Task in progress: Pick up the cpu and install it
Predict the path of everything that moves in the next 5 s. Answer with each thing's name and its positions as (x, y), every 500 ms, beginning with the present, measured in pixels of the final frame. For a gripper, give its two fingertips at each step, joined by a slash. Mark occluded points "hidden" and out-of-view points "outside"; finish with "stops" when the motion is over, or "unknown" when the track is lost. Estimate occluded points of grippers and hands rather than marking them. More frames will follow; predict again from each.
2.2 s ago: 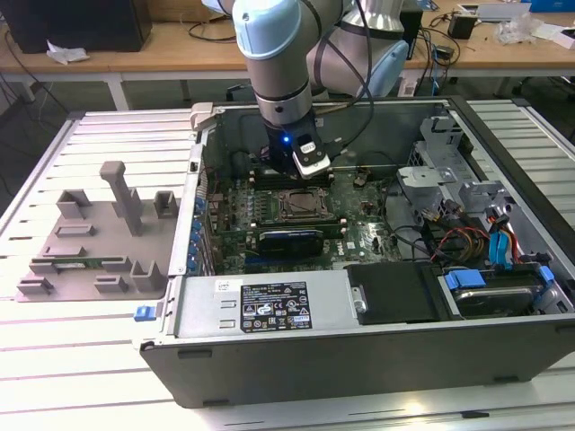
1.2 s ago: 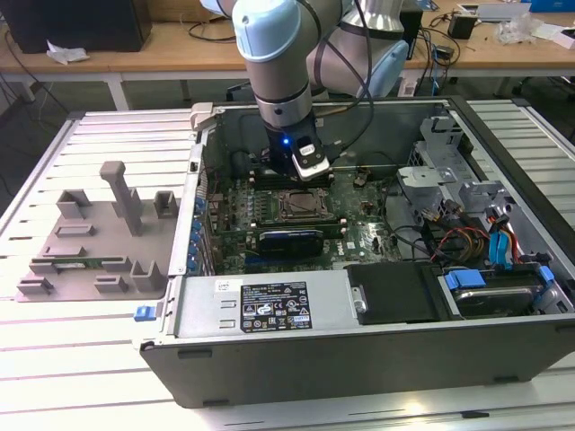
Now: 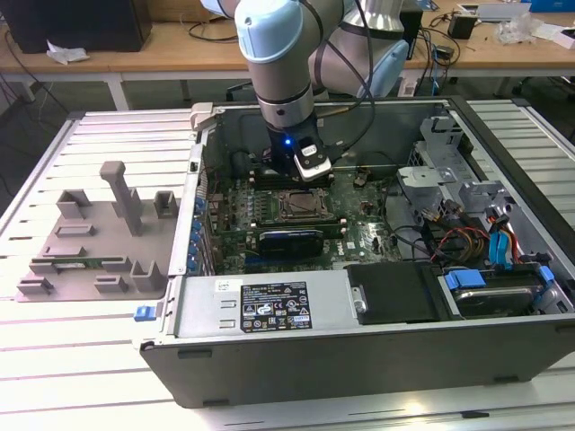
gripper: (307, 188)/(306, 188) (307, 187)/(306, 187) (307, 187)/(306, 187) (307, 184)/(307, 184) (308, 185)/(308, 185) (310, 193)/(309, 193) (311, 201)/(311, 201) (312, 201)/(312, 201) (304, 202)/(304, 202) (304, 200)/(304, 200) (305, 193)/(304, 193)

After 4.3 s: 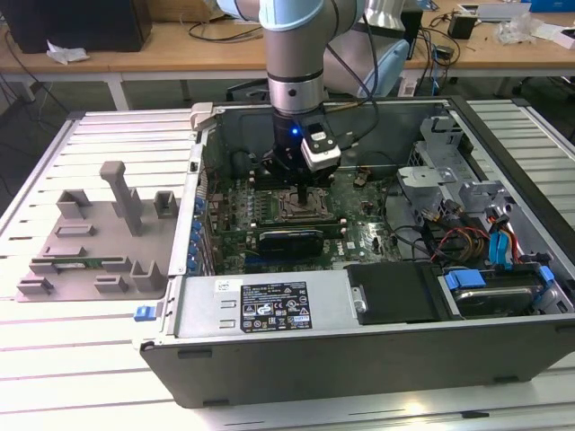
gripper: (304, 202)/(304, 202) (304, 197)/(304, 197) (305, 193)/(305, 193) stops

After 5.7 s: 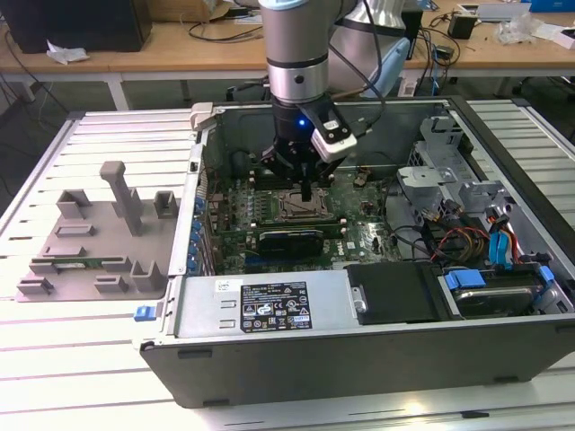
gripper: (307, 199)/(307, 199) (308, 204)/(308, 204) (308, 206)/(308, 206) (307, 209)/(306, 209) (305, 211)/(304, 211) (299, 214)/(299, 214) (297, 215)/(297, 215) (293, 216)/(293, 216) stops

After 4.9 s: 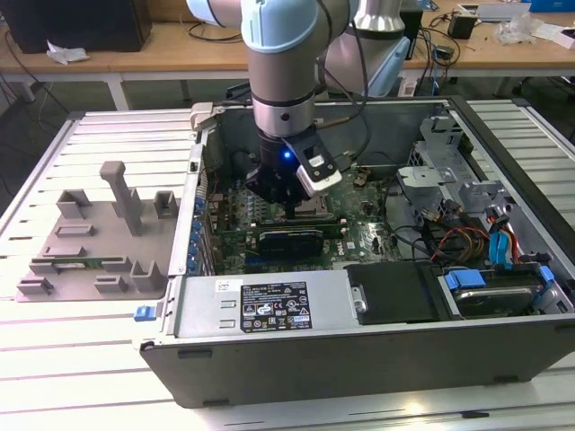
gripper: (292, 216)/(291, 216) (291, 218)/(290, 218) (289, 219)/(288, 219) (287, 219)/(286, 219) (286, 219)/(286, 219) (285, 219)/(285, 219) (284, 219)/(284, 219) (282, 217)/(281, 217) (280, 216)/(280, 216) (280, 216)/(280, 216) (280, 209)/(280, 209)

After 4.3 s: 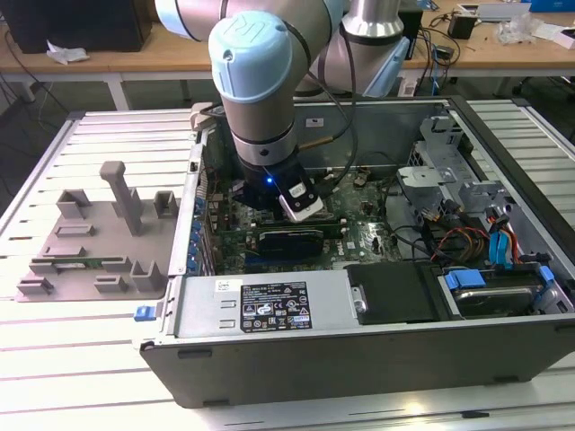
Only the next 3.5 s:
gripper: (280, 216)/(280, 216) (280, 213)/(280, 213) (280, 206)/(280, 207) (280, 202)/(280, 202) (281, 199)/(281, 199) (287, 198)/(286, 198) (298, 198)/(298, 198) (304, 200)/(304, 200)

